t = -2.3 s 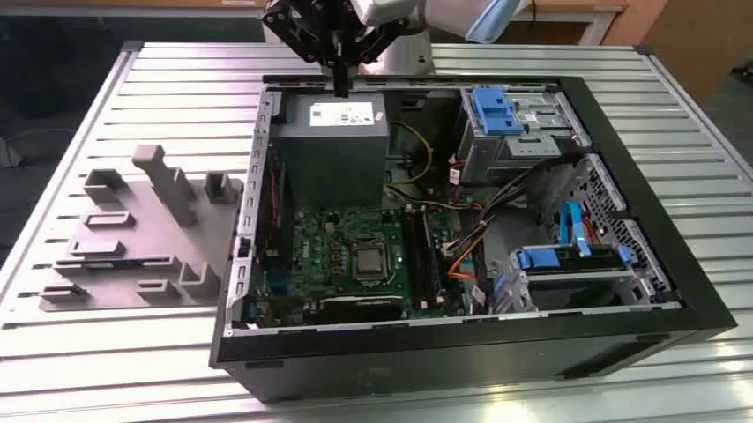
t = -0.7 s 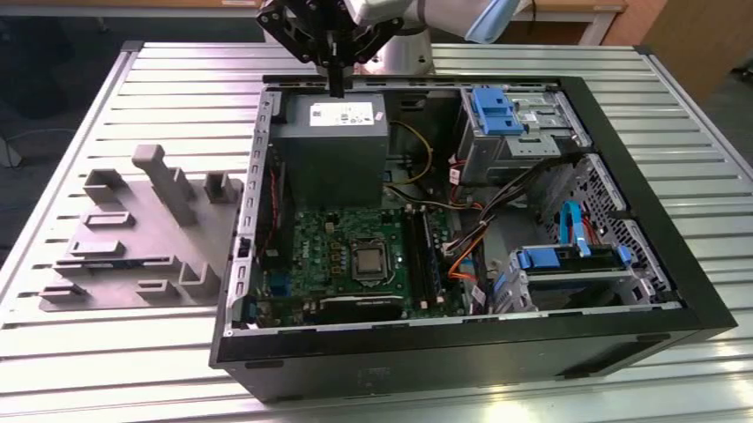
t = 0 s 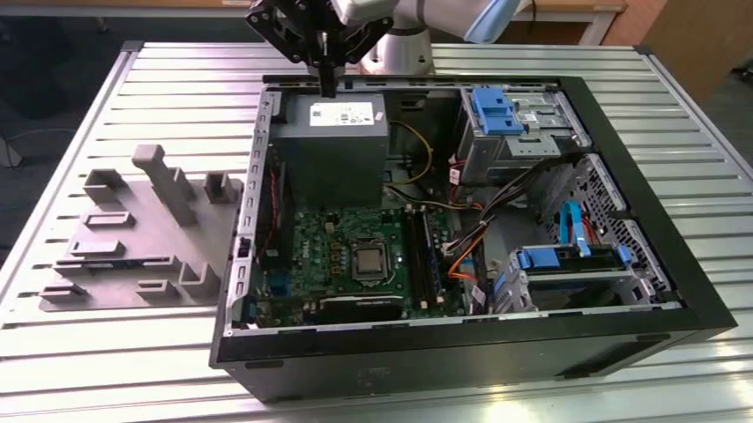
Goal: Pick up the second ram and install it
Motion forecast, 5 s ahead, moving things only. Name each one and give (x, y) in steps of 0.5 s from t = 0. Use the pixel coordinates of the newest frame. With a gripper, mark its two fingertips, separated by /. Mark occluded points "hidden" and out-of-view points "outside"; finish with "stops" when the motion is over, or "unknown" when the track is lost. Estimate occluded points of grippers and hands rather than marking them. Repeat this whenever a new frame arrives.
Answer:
gripper: (330, 95)/(330, 95) (323, 95)/(323, 95) (318, 95)/(318, 95) (313, 95)/(312, 95) (306, 96)/(306, 95) (297, 96)/(297, 96) (291, 96)/(291, 96) (286, 96)/(285, 96) (281, 96)/(280, 96) (277, 96)/(276, 96) (273, 96)/(272, 96)

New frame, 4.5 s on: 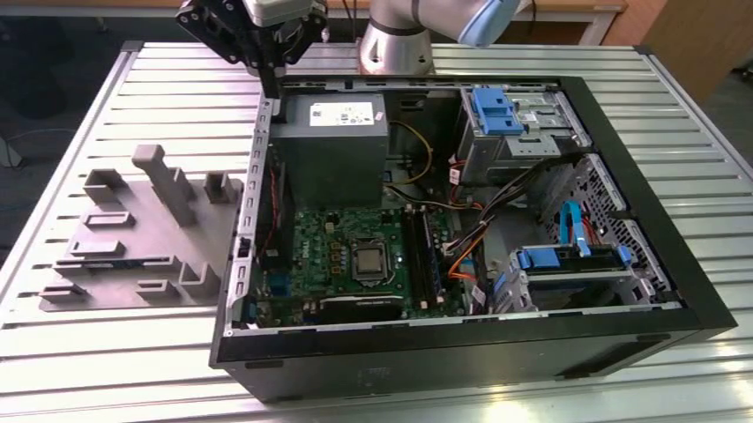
gripper: (277, 96)/(276, 96) (273, 96)/(272, 96) (268, 96)/(268, 96) (263, 96)/(263, 96) (255, 97)/(255, 97) (246, 97)/(246, 97) (237, 98)/(236, 98) (227, 99)/(226, 99) (219, 102)/(219, 102) (212, 107)/(212, 107) (207, 114)/(206, 114)

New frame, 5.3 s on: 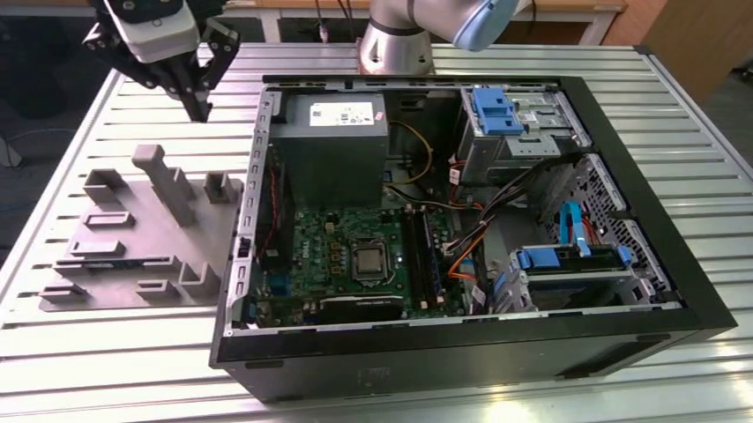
gripper: (203, 119)/(203, 119) (197, 127)/(197, 127) (190, 134)/(190, 134) (182, 140)/(182, 140) (175, 146)/(174, 146) (166, 152)/(166, 152) (157, 158)/(156, 158) (147, 163)/(147, 163) (140, 168)/(139, 168) (133, 173)/(132, 173) (127, 178)/(126, 178)

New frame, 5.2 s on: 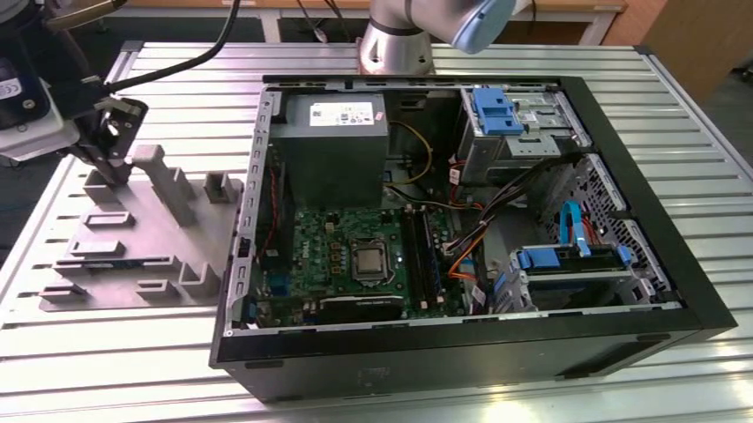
gripper: (124, 179)/(124, 179) (117, 184)/(117, 184) (109, 190)/(109, 190) (103, 196)/(103, 196) (99, 202)/(99, 202) (95, 209)/(94, 209) (93, 215)/(92, 215) stops

